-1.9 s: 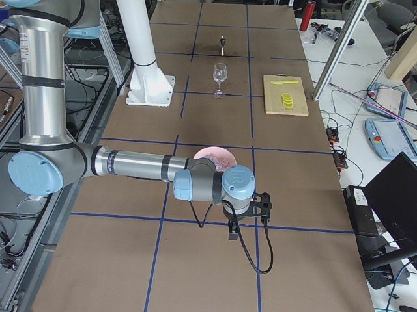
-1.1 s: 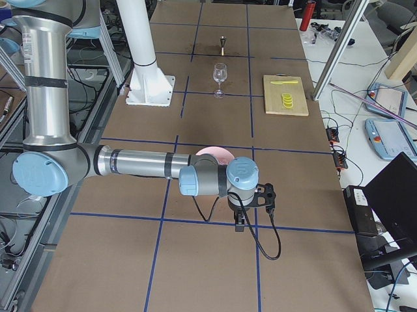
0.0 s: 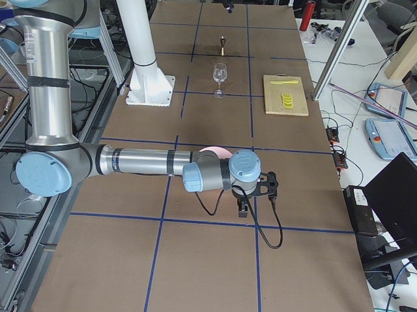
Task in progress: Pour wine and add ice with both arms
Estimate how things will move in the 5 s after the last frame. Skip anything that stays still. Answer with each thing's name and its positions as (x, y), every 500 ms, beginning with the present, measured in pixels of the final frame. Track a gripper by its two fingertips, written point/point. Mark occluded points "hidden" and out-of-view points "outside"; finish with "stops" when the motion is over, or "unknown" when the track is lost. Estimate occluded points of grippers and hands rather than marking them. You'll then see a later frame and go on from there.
robot's left gripper: (231, 10)/(229, 15) (226, 20)/(225, 25) (221, 30)/(221, 35) (221, 36)/(220, 43) (221, 39)/(221, 46) (224, 42)/(224, 49) (225, 44)/(225, 49) (224, 47)/(225, 52) stops
robot's right gripper: (242, 187)/(242, 210) (245, 176)/(244, 199) (246, 172)/(245, 195) (247, 172)/(245, 195) (246, 173)/(245, 196) (246, 173)/(244, 196) stops

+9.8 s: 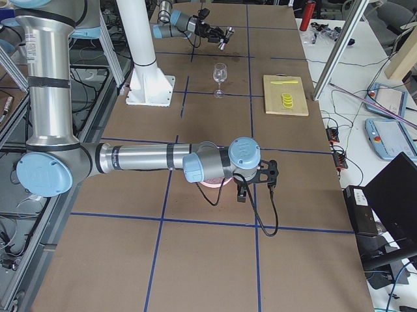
steel jigger: (226, 38) (226, 41) (226, 44) (225, 46) (223, 47) (221, 48) (220, 48) (219, 48) (219, 49) (218, 47) (217, 45)
robot's left gripper: (227, 42)/(226, 44) (228, 44)/(227, 47) (228, 47)/(227, 50) (227, 49)/(226, 52) (225, 50)/(223, 53) (224, 50)/(223, 54) (224, 48)/(223, 52) (223, 47)/(222, 51) (221, 47)/(221, 50) stops

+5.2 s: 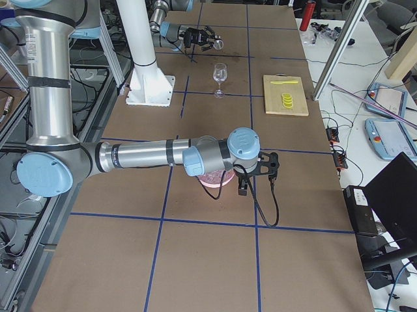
steel jigger: (217, 44) (220, 36) (222, 31) (222, 27) (223, 23) (223, 19) (223, 15) (222, 10) (220, 13) (218, 17) (217, 20)
robot's left gripper: (220, 42)/(219, 46) (222, 38)/(221, 42) (224, 35)/(224, 38) (225, 33)/(224, 36) (226, 29)/(225, 32) (225, 19)/(225, 23) (224, 11)/(224, 14) (224, 11)/(223, 14) (224, 12)/(223, 16) (221, 17)/(221, 19) (217, 24)/(216, 26)
robot's right gripper: (245, 167)/(243, 189) (246, 154)/(244, 175) (244, 145)/(241, 165) (243, 142)/(240, 161) (242, 140)/(239, 159) (242, 139)/(239, 159) (242, 139)/(239, 158) (242, 138)/(239, 157) stops

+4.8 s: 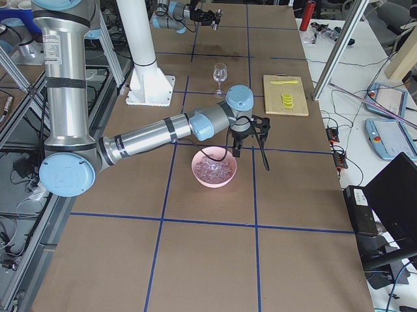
steel jigger: (217, 19) (216, 21) (217, 22) (220, 23) (223, 25) (225, 27) (226, 29) (227, 30) (229, 29) stops
robot's left gripper: (218, 23)/(217, 25) (217, 25)/(216, 26) (217, 25)/(216, 27) (218, 29)/(217, 31) (224, 28)/(223, 31) (226, 31)/(225, 33) (225, 33)/(225, 35) (228, 33)/(227, 34) (230, 32)/(230, 34) stops
robot's right gripper: (241, 136)/(237, 155) (241, 135)/(237, 154) (241, 135)/(238, 154) (241, 133)/(238, 152) (241, 132)/(238, 151) (243, 129)/(241, 148) (244, 128)/(242, 147) (244, 128)/(241, 147) (239, 140)/(236, 157) (228, 148)/(224, 164) (220, 153)/(215, 168)

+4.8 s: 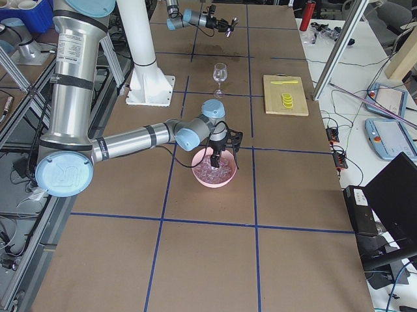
steel jigger: (231, 27) (231, 28) (231, 28) (231, 29) (231, 30) (231, 31) (231, 31) (231, 32) (231, 32) (229, 34) (228, 35)
clear ice cube: (212, 170) (212, 170) (212, 170) (213, 162) (214, 151) (215, 140) (217, 131) (218, 122) (220, 117) (221, 115) (221, 114)
robot's left gripper: (232, 30)/(232, 32) (232, 30)/(232, 32) (232, 31)/(232, 32) (232, 31)/(232, 33) (232, 32)/(232, 34) (232, 34)/(232, 35) (232, 34)/(232, 36) (231, 35)/(231, 36) (231, 35)/(231, 37) (230, 36)/(230, 37) (228, 38)/(228, 39)
robot's right gripper: (222, 151)/(217, 166) (219, 157)/(213, 172) (217, 161)/(212, 172) (216, 164)/(214, 168) (218, 155)/(217, 159) (219, 137)/(218, 141) (220, 127)/(219, 132) (222, 118)/(221, 123) (224, 112)/(223, 116) (226, 109)/(225, 113) (226, 109)/(225, 113)

